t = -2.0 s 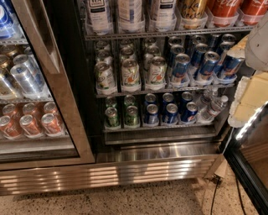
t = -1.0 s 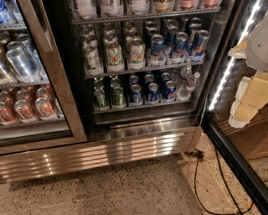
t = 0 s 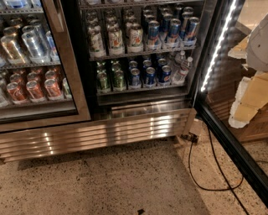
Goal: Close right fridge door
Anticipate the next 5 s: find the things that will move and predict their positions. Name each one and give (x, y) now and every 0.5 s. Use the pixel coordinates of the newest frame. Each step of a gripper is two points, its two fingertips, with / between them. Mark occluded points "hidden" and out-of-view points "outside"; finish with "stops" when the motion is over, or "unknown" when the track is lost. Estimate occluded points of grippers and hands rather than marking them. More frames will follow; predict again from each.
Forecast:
glass fridge door with steel frame: (239, 89) (236, 82) (225, 72) (197, 63) (140, 57) (129, 60) (124, 64) (125, 70) (126, 78) (108, 79) (90, 80)
robot gripper: (229, 54)/(233, 124) (228, 54)/(233, 124) (228, 54)/(233, 124) (229, 54)/(233, 124) (228, 53)/(232, 123) (228, 53)/(232, 123) (229, 54)/(233, 124) (227, 53)/(231, 123) (229, 54)/(232, 124) (225, 50)/(229, 118) (222, 47)/(226, 112)

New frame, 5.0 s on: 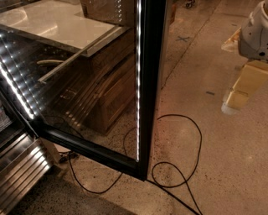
robot gripper: (222, 47)/(226, 112) (215, 36)/(218, 91) (216, 29)/(219, 84) (181, 39)/(188, 94) (169, 43)/(177, 97) (168, 44)/(176, 97) (168, 45)/(175, 97) (166, 57)/(170, 90) (166, 67)/(167, 81) (165, 72)/(166, 75) (165, 72)/(166, 76)

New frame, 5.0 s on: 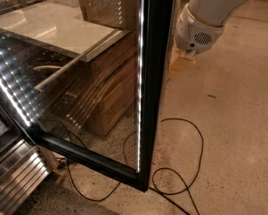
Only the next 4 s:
glass fridge door with steel frame: (91, 84) (112, 85) (134, 86) (172, 93) (141, 85) (113, 76) (138, 76) (143, 75) (153, 75)

